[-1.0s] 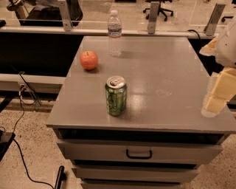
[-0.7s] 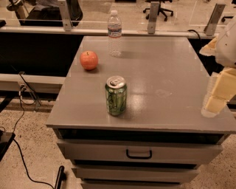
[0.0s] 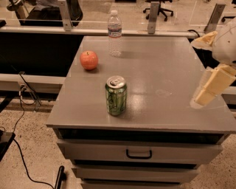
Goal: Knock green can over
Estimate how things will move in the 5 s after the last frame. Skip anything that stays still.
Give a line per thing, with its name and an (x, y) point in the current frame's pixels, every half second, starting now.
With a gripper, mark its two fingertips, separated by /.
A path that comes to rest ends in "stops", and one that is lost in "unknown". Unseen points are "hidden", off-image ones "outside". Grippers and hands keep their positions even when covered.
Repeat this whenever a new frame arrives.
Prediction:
green can: (116, 96) (116, 96) (116, 96) (116, 96) (116, 96) (116, 96) (116, 96) (116, 96) (116, 96) (116, 99) (124, 97)
robot gripper: (192, 44)/(194, 106) (167, 43)/(173, 103) (144, 50)/(155, 109) (129, 57)/(142, 115) (127, 58)/(140, 115) (121, 62)/(134, 116) (115, 67)/(128, 118) (110, 72)/(121, 120) (104, 80)/(114, 120) (103, 88)/(109, 117) (111, 88)/(116, 112)

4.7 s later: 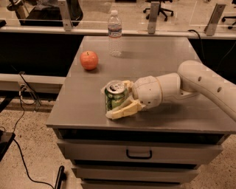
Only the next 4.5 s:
green can: (117, 100) (128, 95) (140, 91) (150, 87) (154, 84) (155, 83) (154, 85) (153, 87) (149, 90) (146, 90)
robot gripper: (103, 90)/(108, 116) (115, 86)/(120, 111) (128, 82)/(132, 106) (139, 78)/(143, 100) (143, 76)/(147, 97) (144, 75)/(148, 96) (143, 77)/(147, 98) (143, 79)/(146, 101) (144, 77)/(150, 106) (145, 73)/(153, 110)

